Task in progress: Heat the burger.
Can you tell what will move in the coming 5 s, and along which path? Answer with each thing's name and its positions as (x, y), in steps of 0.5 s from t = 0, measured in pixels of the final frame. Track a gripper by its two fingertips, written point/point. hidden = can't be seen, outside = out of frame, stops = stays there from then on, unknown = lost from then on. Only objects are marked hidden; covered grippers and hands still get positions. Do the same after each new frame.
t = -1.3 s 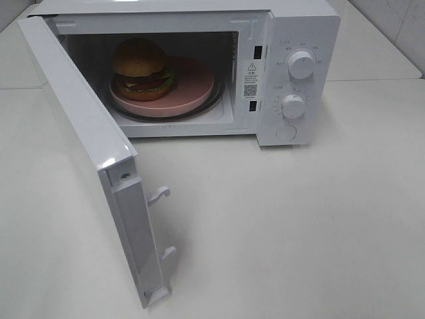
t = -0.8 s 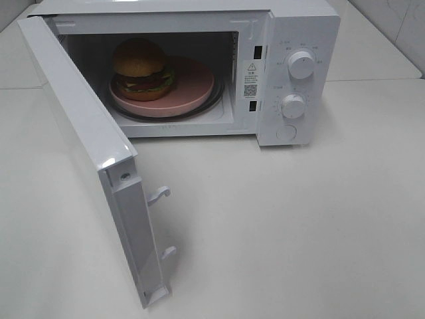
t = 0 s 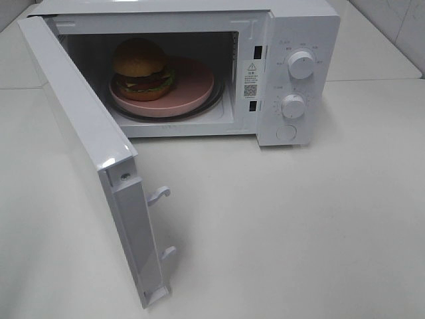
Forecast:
white microwave door: (92, 153) (92, 153) (92, 153) (92, 153) (103, 148) (121, 131) (142, 105) (155, 88) (155, 85) stops
left gripper: outside outside outside outside (56, 132)/(57, 99) (82, 124)/(81, 93) (126, 111)/(120, 84) (167, 96)/(155, 74) (212, 96)/(196, 75) (245, 97)/(225, 76) (254, 102)/(235, 82)

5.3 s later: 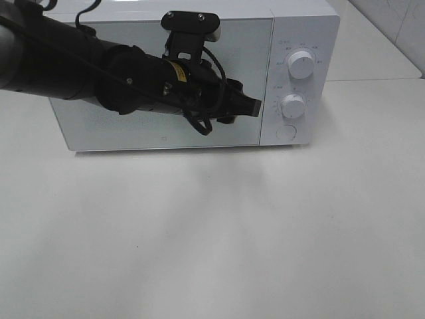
left gripper: (259, 108)/(241, 87) (220, 167)/(180, 140) (168, 190)/(99, 168) outside outside outside outside outside outside outside outside

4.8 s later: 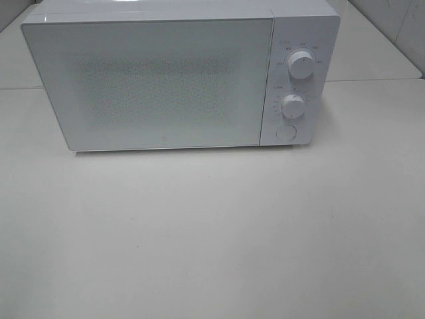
right gripper: outside outside outside outside outside outside outside outside (359, 86)/(391, 90) (318, 108)/(358, 114) (290, 106)/(329, 110)

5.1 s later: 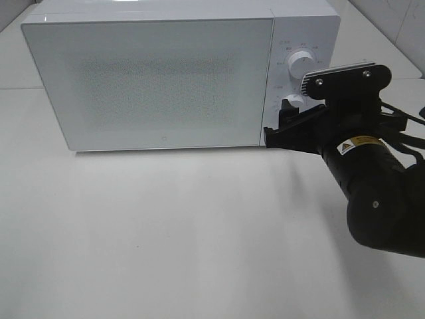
right gripper: (286, 104)/(323, 108) (283, 108)/(318, 111) (278, 111)/(313, 112) (270, 104)/(310, 106) (276, 104)/(307, 106) (278, 103)/(307, 107) (280, 102)/(306, 109) (284, 98)/(303, 113) (290, 96)/(296, 117) (293, 95)/(292, 118) (288, 94)/(291, 119)

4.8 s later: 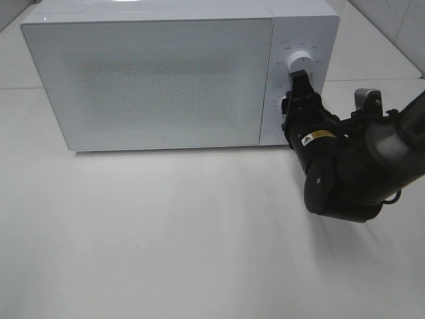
right gripper: (292, 94)/(294, 118) (282, 94)/(287, 121) (273, 95)/(281, 122) (267, 105)/(281, 116) (261, 115)/(280, 110) (265, 129)/(291, 108) (307, 155)/(346, 125) (350, 181)/(400, 141) outside outside outside

